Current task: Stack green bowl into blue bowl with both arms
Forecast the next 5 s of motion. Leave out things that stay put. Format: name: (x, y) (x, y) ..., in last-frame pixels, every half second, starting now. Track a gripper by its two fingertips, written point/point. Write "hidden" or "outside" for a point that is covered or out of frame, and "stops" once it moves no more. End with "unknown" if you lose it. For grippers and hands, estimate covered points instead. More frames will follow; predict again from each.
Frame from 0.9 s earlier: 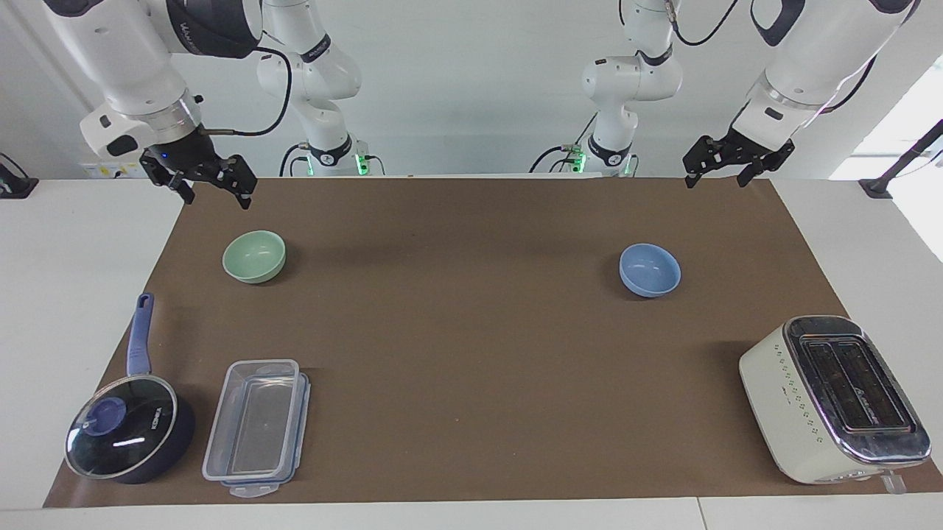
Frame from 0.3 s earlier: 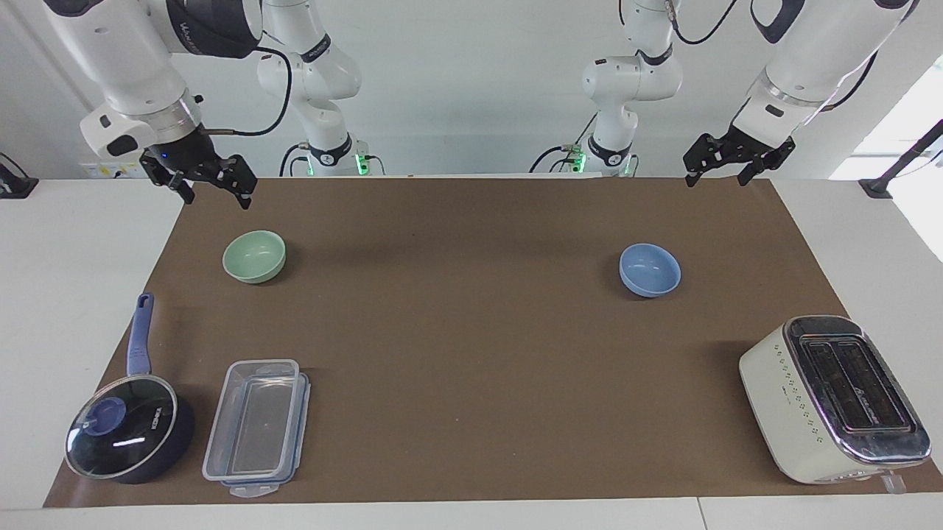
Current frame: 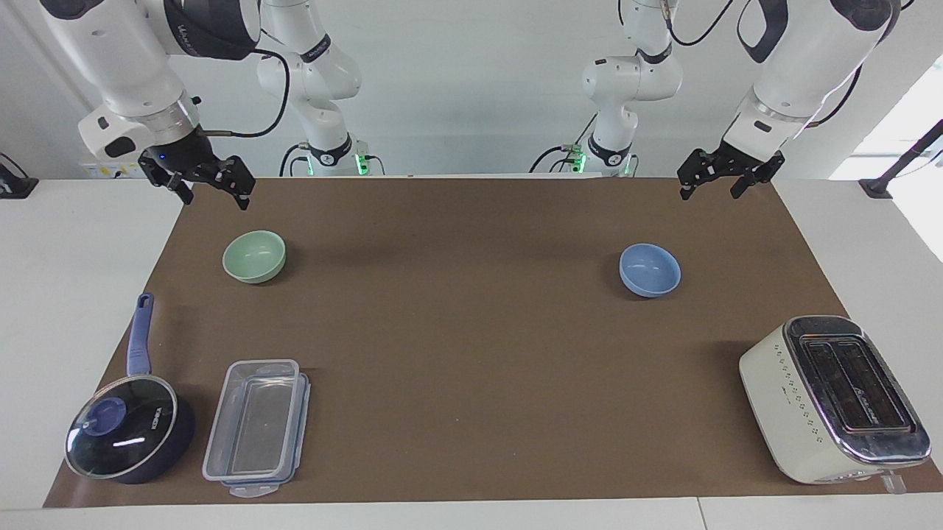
green bowl: (253, 258) (253, 258) (253, 258) (253, 258) (254, 258) (256, 258) (248, 259) (242, 250) (278, 249) (347, 246) (417, 241)
blue bowl: (650, 271) (650, 271) (650, 271) (649, 271) (644, 270) (624, 271) (511, 261) (482, 263) stops
robot's left gripper: (689, 194)/(737, 192) (675, 234)/(716, 232) (659, 262)/(697, 266) (655, 270)/(690, 277) (666, 276)/(674, 278) (660, 277)/(662, 278) (533, 265)/(535, 265) (503, 267)/(505, 267) (497, 270)/(510, 271) (539, 263)/(577, 262) (661, 238)/(702, 236)
robot's right gripper: (191, 200)/(243, 206) (160, 218)/(210, 220) (192, 224)/(236, 226) (194, 244)/(235, 244) (204, 258)/(241, 257) (224, 261)/(236, 261) (222, 260)/(223, 260) (206, 253)/(208, 253) (242, 250)/(244, 250) (312, 246)/(314, 246) (393, 242)/(395, 242)

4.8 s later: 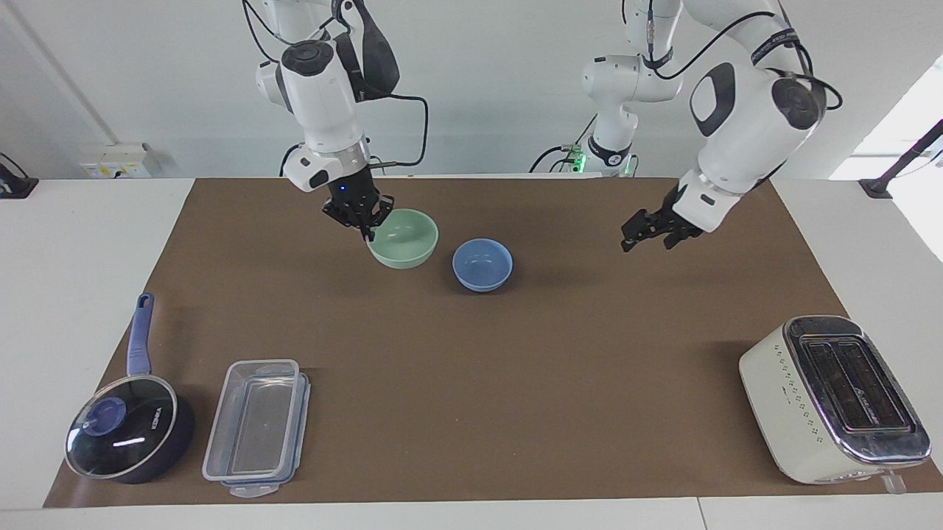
green bowl: (402, 239) (445, 246) (476, 252) (479, 253) (484, 254) stops
robot's left gripper: (624, 249)/(663, 246) (688, 208)/(735, 207) (698, 199)/(747, 200) (694, 202)/(741, 201) stops
robot's right gripper: (366, 239)/(369, 239) (424, 252)/(427, 252) (446, 259)/(448, 259) (451, 259)/(452, 259) (455, 261)/(456, 260) (459, 261)/(460, 261) (436, 260)/(466, 254) (354, 237)/(396, 236) (282, 237)/(325, 242) (245, 234)/(289, 239) (229, 219)/(278, 224)

